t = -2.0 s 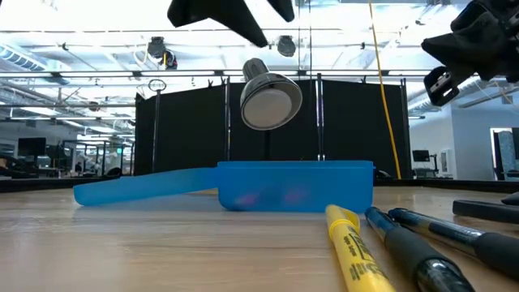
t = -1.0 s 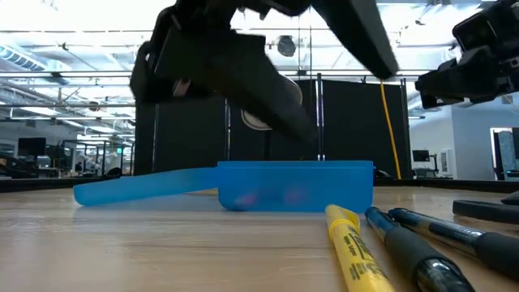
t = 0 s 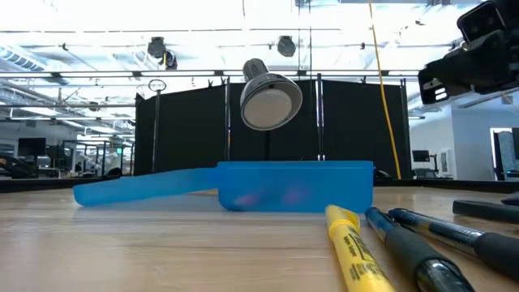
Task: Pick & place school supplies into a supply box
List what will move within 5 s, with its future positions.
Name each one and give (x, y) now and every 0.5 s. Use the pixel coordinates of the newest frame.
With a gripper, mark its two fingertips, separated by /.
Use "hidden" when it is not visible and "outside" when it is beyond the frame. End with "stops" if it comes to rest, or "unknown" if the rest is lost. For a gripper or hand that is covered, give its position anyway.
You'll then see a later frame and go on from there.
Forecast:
left gripper: outside outside outside outside (136, 15)/(118, 39) (114, 96)/(109, 79) (104, 110)/(107, 84) stops
right gripper: (419, 76)/(425, 97) (453, 40)/(426, 76) (463, 14)/(426, 53) (454, 0)/(423, 19) outside outside (470, 135)/(509, 138) (484, 165)/(513, 166) (497, 194)/(517, 193) (504, 209)/(517, 208) (504, 209)/(517, 208)

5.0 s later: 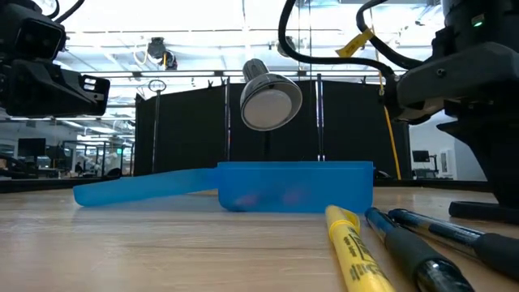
black-handled scissors: (502, 212) (487, 206) (443, 131) (340, 83) (290, 128) (295, 160) hidden hidden hidden hidden hidden
right gripper: (504, 209)/(517, 208) (474, 203)/(491, 203) (405, 118)/(423, 120) (327, 73)/(339, 77) (290, 110)/(299, 112) (290, 152)/(301, 153) (301, 174)/(318, 177) (295, 146)/(317, 152) (282, 59)/(304, 75) outside outside

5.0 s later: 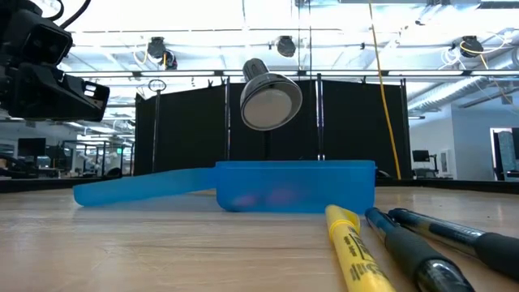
black pen: (464, 238) (464, 238) (464, 238) (464, 238) (464, 238) (464, 238) hidden (513, 226) (493, 230) (483, 212) (364, 100)
right gripper: outside (464, 86)/(517, 73) (447, 144)/(517, 137) (438, 177)/(516, 175) (431, 206)/(512, 208) (433, 235)/(510, 241) (503, 248)/(517, 247) (517, 236)/(517, 231) (517, 238)/(517, 233) (512, 218)/(514, 212) (415, 89)/(433, 85)

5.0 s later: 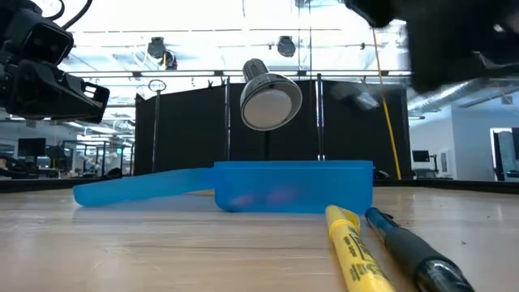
black pen: (369, 101) (294, 90) (274, 144) hidden hidden hidden hidden hidden hidden hidden hidden
blue pen with black grip: (414, 252) (414, 252) (414, 252) (414, 252) (414, 252) (414, 252) (414, 252) (414, 252) (416, 252) (422, 253) (429, 253)
yellow highlighter: (354, 251) (354, 251) (354, 251) (354, 251) (354, 251) (354, 251) (354, 251) (354, 251) (331, 252) (271, 253) (211, 254)
right gripper: (423, 89)/(442, 84) (297, 86)/(310, 87) (269, 138)/(279, 141) (299, 168)/(310, 170) (330, 120)/(341, 117) (361, 52)/(371, 44) (417, 18)/(426, 6) outside (392, 88)/(452, 41) (404, 170)/(466, 144) (415, 251)/(480, 247)

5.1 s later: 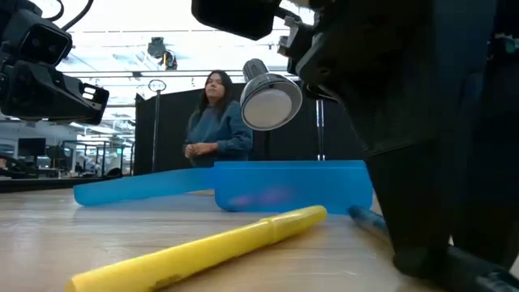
translucent blue supply box: (242, 186) (243, 186) (248, 186) (255, 186) stops
blue pen with black grip: (430, 253) (435, 236) (376, 140) (288, 51) (255, 124) (235, 168) stops
yellow highlighter: (200, 254) (219, 248) (250, 241) stops
left gripper: (98, 122)/(105, 94) (98, 122)/(105, 94) (98, 122)/(105, 94) (98, 122)/(105, 94) (98, 122)/(105, 94) (104, 118)/(107, 90) (117, 110)/(112, 81) (131, 101)/(116, 71) (173, 123)/(167, 103) (216, 145)/(219, 135) (231, 159)/(238, 152)
right gripper: (418, 268)/(483, 268) (457, 257)/(495, 257) (403, 148)/(429, 153) (303, 42)/(317, 43) (304, 101)/(314, 100) (310, 127)/(317, 124) (324, 102)/(331, 99) (337, 78)/(344, 75) (353, 90)/(358, 87) (368, 103)/(373, 100) (374, 107)/(379, 105)

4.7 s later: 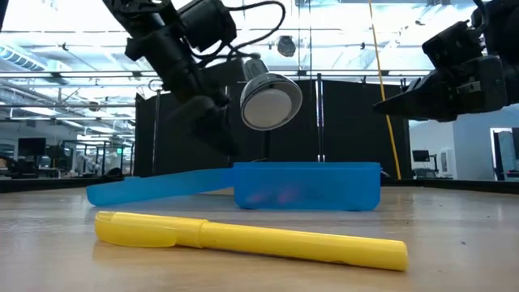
blue pen with black grip: (235, 168) (235, 168) (235, 168) (231, 170) hidden (220, 144) (248, 148) (283, 153) (304, 156) hidden hidden
left gripper: (234, 154)/(239, 148) (230, 162)/(237, 155) (225, 169)/(234, 163) (224, 175)/(232, 169) (223, 173)/(230, 169) (231, 149)/(238, 145) (256, 148)/(264, 144) (285, 153)/(295, 150) (301, 152)/(315, 148) (299, 144)/(319, 133) (181, 75)/(203, 77)
right gripper: (374, 108)/(379, 105) (374, 107)/(379, 105) (374, 107)/(379, 104) (372, 104)/(377, 101) (371, 107)/(376, 104) (371, 110)/(376, 107) (373, 109)/(378, 106) (375, 107)/(380, 104) (377, 106)/(382, 103) (378, 106)/(383, 103) (373, 70)/(385, 85)

